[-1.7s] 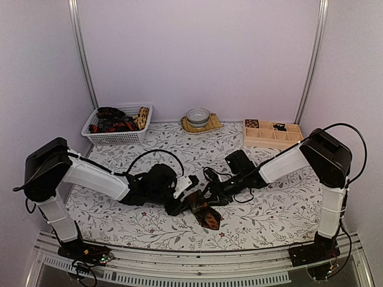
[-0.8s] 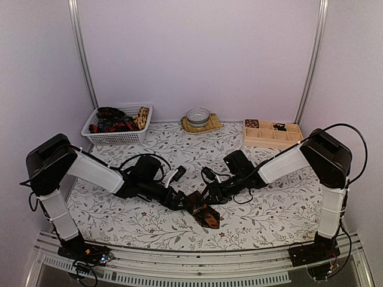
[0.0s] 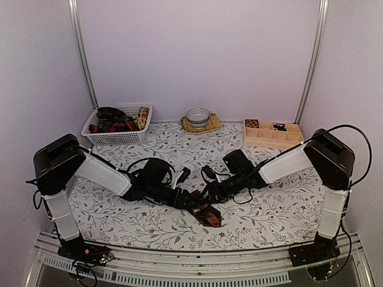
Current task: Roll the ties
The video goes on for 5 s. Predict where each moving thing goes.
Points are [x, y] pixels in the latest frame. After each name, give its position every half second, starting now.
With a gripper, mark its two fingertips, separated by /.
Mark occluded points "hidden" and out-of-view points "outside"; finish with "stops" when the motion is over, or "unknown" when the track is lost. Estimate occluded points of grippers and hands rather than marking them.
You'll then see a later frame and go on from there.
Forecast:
dark brown patterned tie: [204, 210] [206, 206] [210, 203] [211, 202] [211, 202] [209, 201] [209, 201] [208, 201] [207, 201] [206, 201] [204, 200]
left gripper: [193, 207]/[195, 200] [198, 207]/[200, 201] [206, 207]/[208, 201] [211, 206]/[212, 199] [210, 205]/[211, 199] [209, 205]/[209, 199] [208, 206]/[208, 199] [208, 207]/[207, 200] [206, 208]/[204, 200] [205, 210]/[200, 201] [190, 205]/[188, 197]
right gripper: [199, 197]/[202, 203] [205, 196]/[208, 198] [218, 193]/[223, 195] [222, 196]/[231, 200] [217, 194]/[224, 201] [214, 184]/[219, 196] [210, 183]/[215, 196] [207, 185]/[211, 199] [205, 187]/[210, 200] stops

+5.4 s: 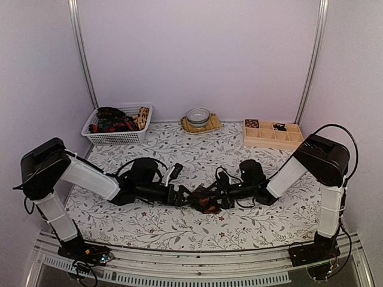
left gripper: [191, 202]/[192, 194] [189, 202]/[194, 193] [187, 200]/[191, 194] [189, 204]/[186, 199] [191, 204]/[190, 198] [196, 205]/[195, 198] [201, 206]/[199, 199] [202, 206]/[200, 199] [202, 207]/[200, 200] [199, 211]/[197, 202] [191, 205]/[193, 196]

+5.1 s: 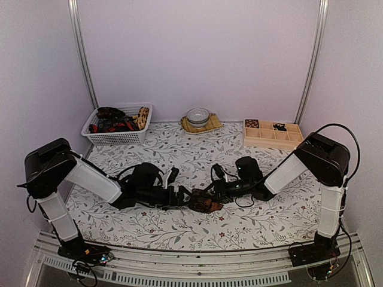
dark brown patterned tie: [204, 202] [207, 203] [211, 203] [216, 204] [221, 204] [219, 199] [210, 189] [201, 179] [191, 169] [180, 159] [170, 149]
wooden compartment box: [273, 135] [273, 135] [273, 135] [273, 135] [273, 135] [273, 135] [273, 135] [273, 135] [271, 137] [267, 142] [263, 147]
rolled brown dotted tie: [252, 124] [252, 124] [252, 124] [252, 124] [252, 124] [252, 124] [252, 124] [252, 124] [249, 127] [244, 132] [239, 138]
left gripper: [189, 203]/[192, 194] [195, 208]/[199, 193] [201, 210]/[206, 193] [206, 206]/[216, 196] [215, 206]/[223, 198] [217, 206]/[223, 196] [208, 197]/[213, 186] [199, 189]/[204, 176] [189, 179]/[193, 166] [178, 169]/[183, 156] [168, 159]/[172, 146]
right gripper: [202, 192]/[207, 199] [205, 192]/[209, 199] [209, 192]/[213, 199] [212, 192]/[217, 199] [216, 191]/[221, 199] [222, 180]/[227, 187] [235, 156]/[239, 161] [248, 131]/[251, 135] [254, 128]/[258, 130] [256, 138]/[260, 140] [257, 148]/[263, 150]

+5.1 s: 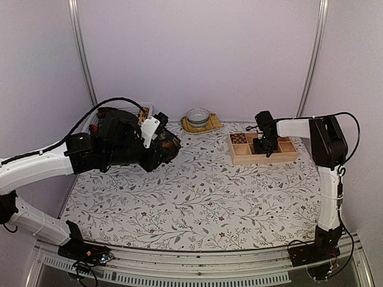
dark brown patterned tie: [168, 146] [184, 151] [219, 169] [217, 180] [217, 180] [218, 180] [217, 180] stops
wooden compartment box: [262, 148] [238, 169] [234, 172] stops
rolled brown dotted tie: [238, 139] [213, 161] hidden hidden hidden hidden hidden hidden hidden hidden hidden
left gripper: [166, 157]/[170, 143] [180, 160]/[184, 148] [214, 176]/[215, 165] [214, 184]/[218, 176] [214, 184]/[219, 177] [216, 187]/[222, 180] [216, 188]/[222, 182] stops
right gripper: [257, 151]/[263, 152] [242, 158]/[247, 161] [254, 129]/[258, 134] [255, 138]/[260, 143] [254, 138]/[259, 143] [254, 138]/[259, 144] [248, 141]/[255, 147] [243, 144]/[250, 150] [239, 151]/[243, 155] [238, 150]/[243, 155] [234, 159]/[238, 163]

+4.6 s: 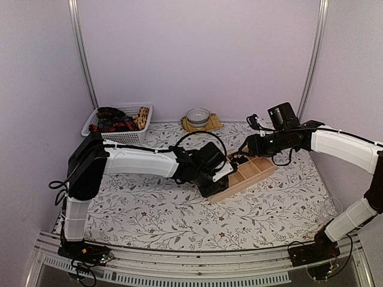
left gripper: [214, 190]/[221, 184] [214, 190]/[221, 185] [214, 190]/[221, 185] [214, 190]/[221, 185] [214, 191]/[221, 185] [213, 191]/[220, 185] [212, 190]/[219, 185] [211, 189]/[218, 183] [210, 188]/[217, 183] [206, 184]/[213, 178] [206, 181]/[211, 176]
right gripper: [238, 151]/[242, 155] [232, 162]/[237, 166] [228, 166]/[231, 173] [224, 170]/[228, 176] [219, 176]/[222, 182] [217, 178]/[219, 183] [214, 179]/[217, 184] [213, 178]/[215, 183] [213, 178]/[215, 183] [220, 156]/[222, 160] [232, 149]/[233, 153]

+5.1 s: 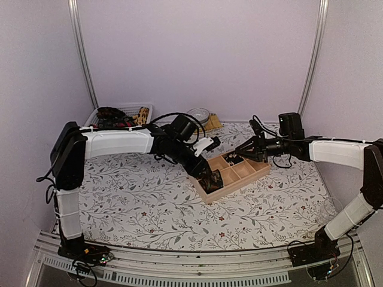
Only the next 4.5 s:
left gripper: [206, 180]/[211, 175] [206, 184]/[211, 179] [207, 184]/[212, 179] [208, 184]/[213, 179] [209, 184]/[215, 180] [209, 184]/[216, 180] [191, 159]/[199, 153] [155, 146]/[160, 136] [108, 158]/[107, 141] [106, 164]/[104, 148]
right gripper: [235, 149]/[236, 153] [236, 152]/[237, 156] [236, 152]/[237, 156] [235, 154]/[237, 157] [235, 156]/[237, 158] [235, 157]/[236, 159] [251, 150]/[255, 154] [270, 146]/[273, 156] [286, 151]/[285, 167] [287, 153]/[284, 172]

